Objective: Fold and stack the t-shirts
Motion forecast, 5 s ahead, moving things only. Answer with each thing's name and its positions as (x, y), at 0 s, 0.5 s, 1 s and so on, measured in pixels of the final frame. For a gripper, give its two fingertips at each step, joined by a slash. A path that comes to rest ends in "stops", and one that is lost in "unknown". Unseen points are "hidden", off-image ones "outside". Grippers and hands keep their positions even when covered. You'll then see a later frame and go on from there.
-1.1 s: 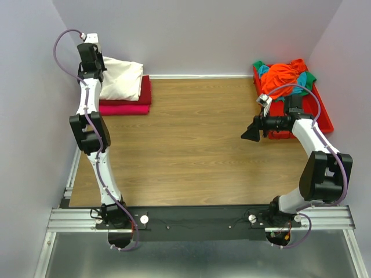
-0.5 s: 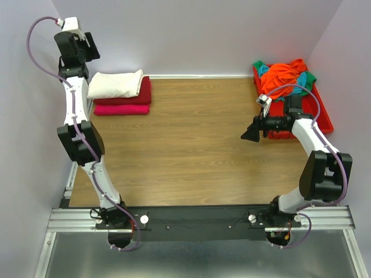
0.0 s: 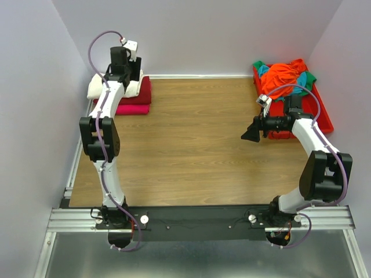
folded cream t-shirt: (115, 85) (115, 85) (115, 85) (116, 85) (116, 84) (117, 84) (120, 86) (121, 87) stops
robot's left gripper: (122, 70)/(135, 73) (134, 84)/(143, 87) (135, 91)/(138, 92) (136, 90)/(136, 90) (135, 83)/(135, 83) (134, 79)/(134, 79) (142, 104)/(146, 105) (134, 79)/(144, 80) (134, 84)/(136, 84) (133, 98)/(134, 97) (130, 85)/(133, 84)

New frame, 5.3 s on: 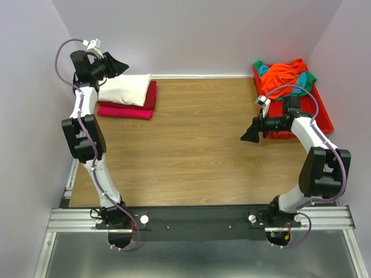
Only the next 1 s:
robot's left gripper: (123, 66)/(127, 66) (123, 92)/(125, 91) (111, 77)/(119, 74)

